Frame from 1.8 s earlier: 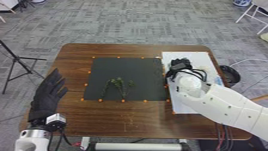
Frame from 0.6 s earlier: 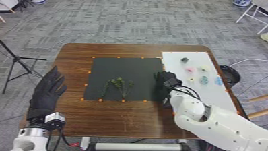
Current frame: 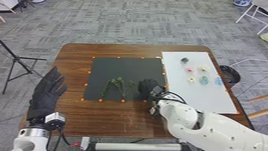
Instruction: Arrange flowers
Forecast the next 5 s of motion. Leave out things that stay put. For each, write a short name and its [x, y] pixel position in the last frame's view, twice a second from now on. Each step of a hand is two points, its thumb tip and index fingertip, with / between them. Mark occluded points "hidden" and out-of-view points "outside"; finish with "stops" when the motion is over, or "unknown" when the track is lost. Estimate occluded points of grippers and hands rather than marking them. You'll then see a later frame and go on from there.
left robot hand: [66, 87]/[64, 78] [66, 87]/[64, 78] [66, 88]/[64, 78] [67, 87]/[65, 78] [68, 86]/[65, 77] [68, 86]/[65, 76] [67, 87]/[65, 77] [66, 87]/[63, 78] [65, 87]/[62, 77] [70, 86]/[68, 76] [83, 68]/[81, 59]
right robot hand: [140, 89]/[141, 83] [142, 86]/[148, 79] [144, 83]/[154, 75] [144, 82]/[154, 74] [142, 82]/[151, 74] [140, 79]/[149, 71] [141, 72]/[148, 63] [131, 75]/[135, 67] [115, 87]/[117, 80] [106, 94]/[108, 86] [106, 91]/[109, 84]

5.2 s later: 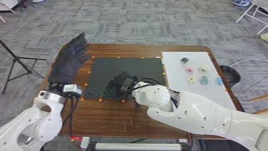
left robot hand: [90, 56]/[88, 48] [94, 51]/[92, 42] [98, 47]/[97, 36] [98, 47]/[97, 36] [98, 47]/[98, 36] [100, 44]/[99, 34] [99, 44]/[98, 34] [99, 44]/[99, 34] [100, 43]/[100, 33] [100, 43]/[100, 33] [97, 47]/[97, 35]
right robot hand: [108, 88]/[111, 82] [107, 88]/[110, 82] [107, 89]/[108, 82] [108, 89]/[111, 82] [108, 89]/[110, 82] [102, 94]/[104, 86] [101, 94]/[104, 86] [103, 90]/[106, 83] [104, 89]/[106, 80] [103, 89]/[105, 81] [114, 81]/[110, 72]

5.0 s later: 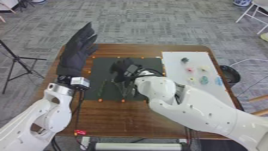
cream white flower: [191, 80] hidden [191, 80] [191, 80] [191, 80] [190, 80] [181, 79] [150, 78] [113, 77] [100, 84] [94, 86]
left robot hand: [97, 47]/[97, 36] [94, 56]/[92, 47] [93, 64]/[91, 55] [93, 64]/[91, 55] [92, 64]/[90, 55] [92, 63]/[90, 55] [92, 62]/[90, 53] [90, 54]/[90, 44] [91, 41]/[91, 31] [97, 35]/[98, 25] [104, 30]/[104, 20]
right robot hand: [114, 80]/[111, 71] [169, 55]/[172, 42] [199, 68]/[203, 58] [189, 88]/[191, 78] [188, 86]/[190, 77] [187, 82]/[189, 75] [181, 82]/[180, 75] [152, 81]/[149, 73] [116, 78]/[113, 71] [102, 82]/[99, 77] [93, 83]/[91, 78]

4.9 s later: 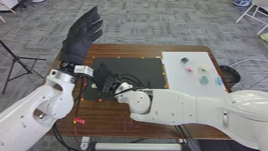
cream white flower: [94, 86] hidden hidden [90, 94] stops
teal flower: [204, 80] [204, 80] [204, 80] [204, 80] [204, 80] [204, 80] [204, 80] [204, 80] [204, 80] hidden [121, 61]
left robot hand: [102, 31]/[102, 21] [108, 27]/[109, 17] [111, 26]/[112, 15] [110, 26]/[111, 16] [103, 34]/[103, 24] [99, 48]/[97, 39] [97, 63]/[95, 55] [95, 64]/[94, 55] [94, 64]/[93, 55] [96, 56]/[95, 47] [104, 38]/[104, 28]
right robot hand: [95, 83]/[93, 78] [88, 83]/[87, 77] [87, 83]/[85, 76] [88, 85]/[86, 76] [107, 70]/[106, 55] [153, 60]/[156, 44] [205, 67]/[214, 55] [201, 77]/[209, 66] [198, 82]/[203, 74] [181, 75]/[181, 68] [139, 65]/[137, 58]

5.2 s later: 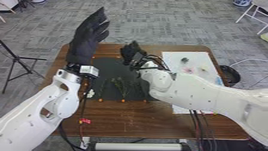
teal flower: [121, 61] hidden hidden hidden hidden hidden hidden hidden [95, 74] [94, 76] [93, 77]
left robot hand: [108, 32]/[109, 22] [116, 25]/[117, 14] [119, 22]/[120, 11] [117, 21]/[118, 10] [116, 20]/[116, 9] [116, 21]/[116, 10] [114, 21]/[114, 10] [114, 23]/[114, 12] [119, 21]/[120, 10] [117, 20]/[118, 9] [116, 19]/[115, 8]
right robot hand: [124, 63]/[121, 55] [98, 72]/[96, 65] [93, 73]/[91, 67] [92, 73]/[91, 67] [91, 76]/[90, 69] [90, 80]/[89, 73] [94, 78]/[93, 71] [99, 77]/[97, 70] [97, 74]/[96, 68] [96, 75]/[95, 69] [95, 76]/[94, 70]

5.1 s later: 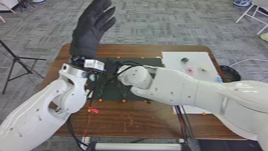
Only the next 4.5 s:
teal flower: [93, 77] [91, 78] hidden hidden hidden hidden hidden hidden hidden [102, 75]
left robot hand: [115, 18]/[115, 8] [113, 19]/[113, 8] [115, 17]/[114, 5] [118, 13]/[117, 1] [117, 13]/[116, 1] [115, 14]/[114, 2] [111, 15]/[110, 4] [111, 17]/[110, 5] [111, 18]/[110, 6] [111, 19]/[109, 7]
right robot hand: [95, 76]/[93, 70] [94, 78]/[92, 72] [92, 80]/[90, 74] [90, 82]/[88, 75] [90, 81]/[89, 74] [94, 80]/[93, 73] [102, 78]/[102, 72] [103, 78]/[103, 71] [104, 78]/[104, 71] [105, 78]/[105, 70]

